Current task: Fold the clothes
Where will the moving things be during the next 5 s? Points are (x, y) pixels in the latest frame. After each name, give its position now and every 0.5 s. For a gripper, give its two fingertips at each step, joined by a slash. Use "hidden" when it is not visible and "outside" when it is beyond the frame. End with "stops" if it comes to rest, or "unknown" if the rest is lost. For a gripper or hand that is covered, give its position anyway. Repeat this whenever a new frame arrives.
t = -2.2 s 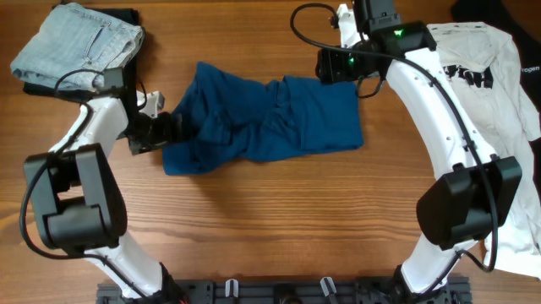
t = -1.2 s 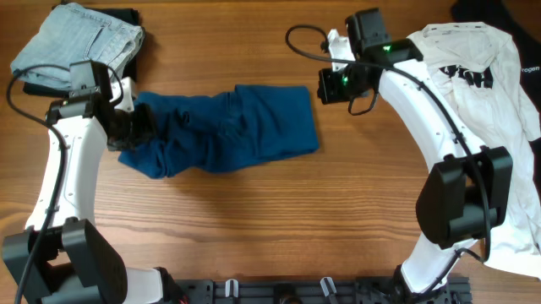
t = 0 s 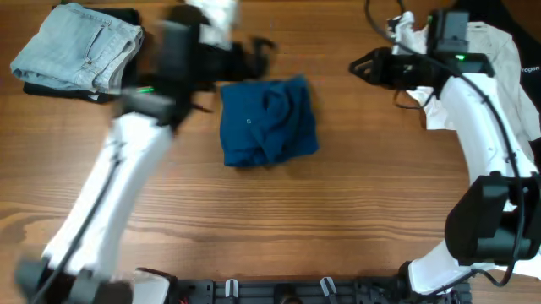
blue shirt: (267, 122) (271, 122) (277, 124) (278, 126) (272, 126) (228, 101) (207, 93) (147, 68) (76, 36) (4, 4) (15, 19)
robot's left gripper: (230, 45)/(271, 45) (151, 92)/(186, 73) (153, 94)/(188, 76) (204, 88)/(243, 82) (239, 126)/(274, 128) (166, 81)/(202, 92) (226, 88)/(263, 88) (228, 85)/(229, 85) (194, 38)/(196, 39) outside outside
robot's right gripper: (348, 70)/(356, 73) (283, 105)/(293, 104) (325, 114)/(355, 117) (326, 88)/(354, 93) (349, 79)/(376, 89) stops

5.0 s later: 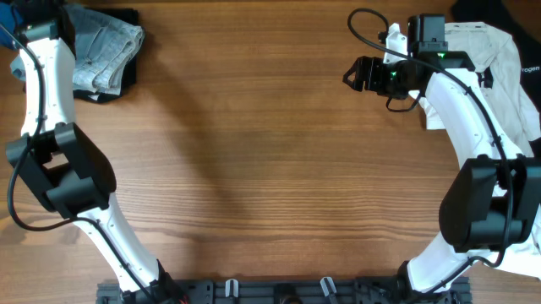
blue shirt: (15, 19) (35, 39) (64, 49) (69, 51) (74, 53) stops
robot's left gripper: outside (43, 33)/(50, 37) (85, 22)/(130, 18) (58, 61)/(93, 43) (25, 5)/outside (32, 12)/outside (32, 11)/outside (32, 11)/outside (32, 11)/outside (66, 12)/outside (113, 130)/(159, 122)
robot's right gripper: (346, 79)/(374, 88) (344, 78)/(372, 86) (344, 77)/(372, 86) (335, 78)/(363, 85) (359, 39)/(405, 36) (379, 28)/(424, 43) (374, 144)/(418, 139) (376, 156)/(419, 151) stops

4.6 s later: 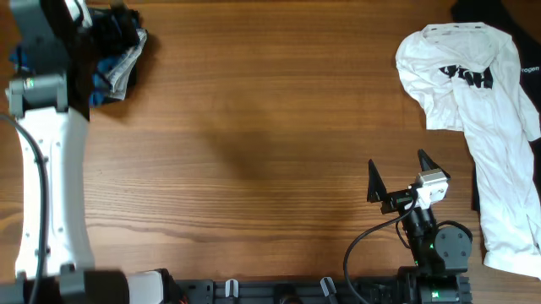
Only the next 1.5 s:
robot's left gripper: (79, 28)/(129, 16) (116, 141)/(162, 134) (119, 155)/(166, 151) (125, 164)/(170, 159)

